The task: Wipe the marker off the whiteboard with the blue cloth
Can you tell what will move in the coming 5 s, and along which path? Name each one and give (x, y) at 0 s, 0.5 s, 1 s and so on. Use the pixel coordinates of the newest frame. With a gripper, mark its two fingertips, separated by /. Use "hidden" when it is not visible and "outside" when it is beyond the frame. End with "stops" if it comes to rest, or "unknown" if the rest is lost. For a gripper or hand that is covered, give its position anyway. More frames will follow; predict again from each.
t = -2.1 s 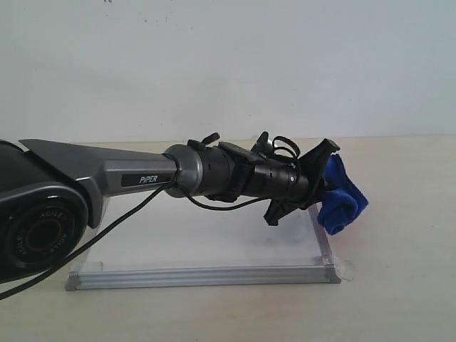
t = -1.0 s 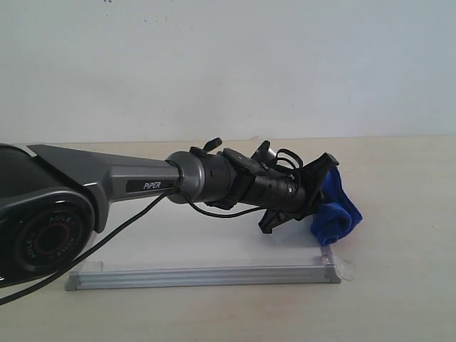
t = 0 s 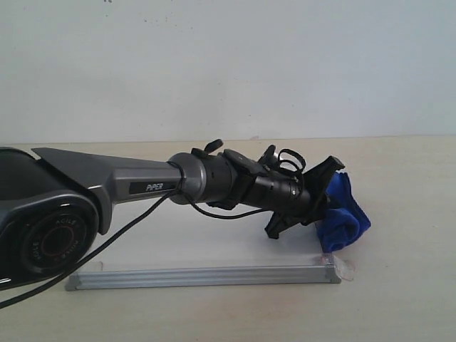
robot's left gripper: (334, 210)/(340, 204) (332, 204)/(338, 198) (326, 198)/(337, 187) (322, 202)/(337, 186) (319, 201)/(335, 183) (317, 192)/(321, 188) (313, 221)/(315, 220) (338, 236)/(340, 235) (295, 229)/(298, 229) (259, 173)/(262, 174) (93, 163)/(97, 164)

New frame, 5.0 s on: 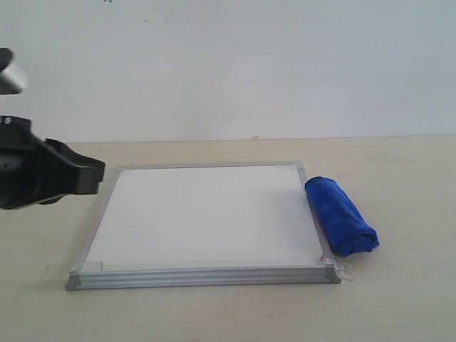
robot's left gripper: (93, 163)/(97, 164) (8, 91)/(11, 92) outside outside outside outside outside outside stops

